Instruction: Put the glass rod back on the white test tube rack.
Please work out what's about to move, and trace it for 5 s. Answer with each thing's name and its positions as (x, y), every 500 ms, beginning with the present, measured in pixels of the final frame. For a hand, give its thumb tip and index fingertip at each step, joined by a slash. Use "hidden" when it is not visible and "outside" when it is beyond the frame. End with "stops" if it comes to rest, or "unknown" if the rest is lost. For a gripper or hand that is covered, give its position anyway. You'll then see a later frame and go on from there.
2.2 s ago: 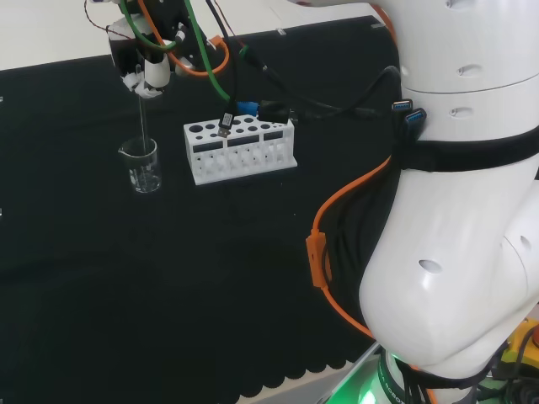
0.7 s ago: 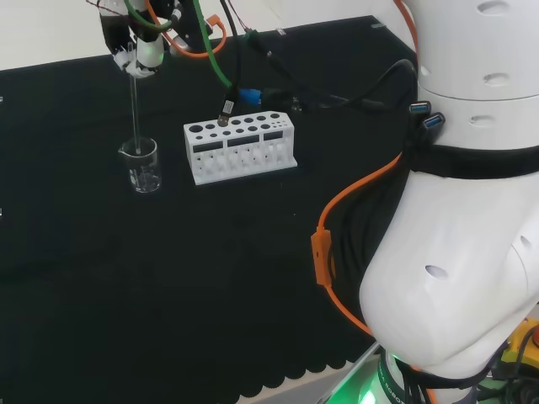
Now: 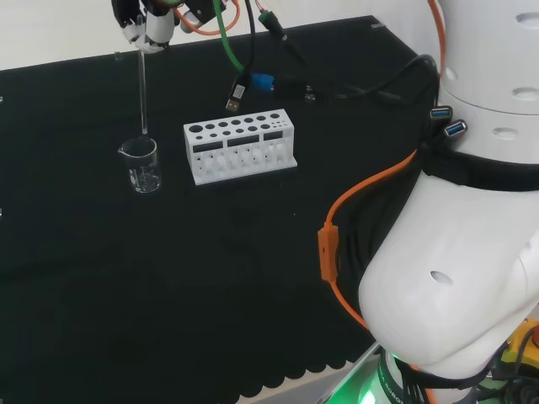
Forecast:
clear glass rod: (142, 75) (170, 63) (199, 54) (222, 48) (236, 46) (240, 48) (237, 54) (236, 57) (240, 59) (242, 64) (242, 69)
black and white robot hand: (148, 48)/(134, 37) (176, 36)/(163, 25) (207, 27)/(195, 16) (230, 21)/(218, 10) (244, 19)/(232, 7) (248, 20)/(237, 9) (245, 26)/(233, 14) (243, 30)/(232, 19) (248, 32)/(237, 21) (249, 37)/(238, 26) (249, 43)/(237, 32)

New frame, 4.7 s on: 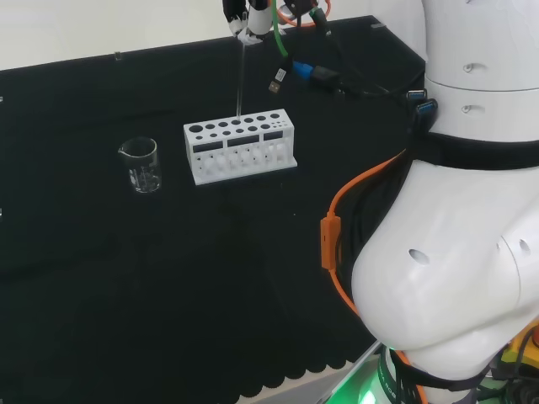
clear glass rod: (242, 66) (242, 70) (240, 76) (238, 83) (236, 90) (236, 93) (235, 97) (235, 98) (234, 99) (233, 103) (232, 105)
black and white robot hand: (249, 40)/(237, 29) (249, 44)/(237, 34) (247, 50)/(235, 40) (244, 57)/(232, 47) (241, 63)/(230, 54) (240, 67)/(229, 58) (239, 70)/(228, 61) (237, 71)/(226, 62) (236, 71)/(225, 62) (237, 71)/(221, 57) (237, 64)/(216, 41)

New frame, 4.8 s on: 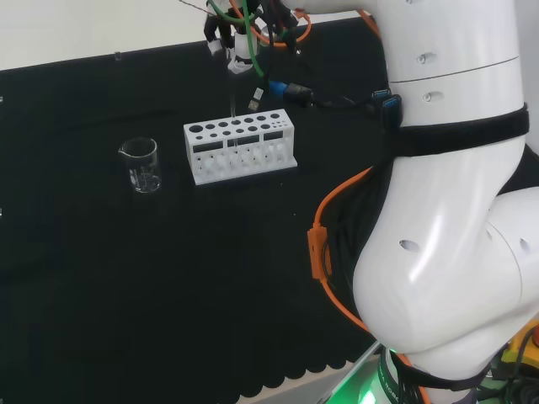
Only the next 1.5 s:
black and white robot hand: (237, 69)/(216, 49) (237, 57)/(216, 30) (237, 46)/(216, 11) (242, 37)/(222, 1)

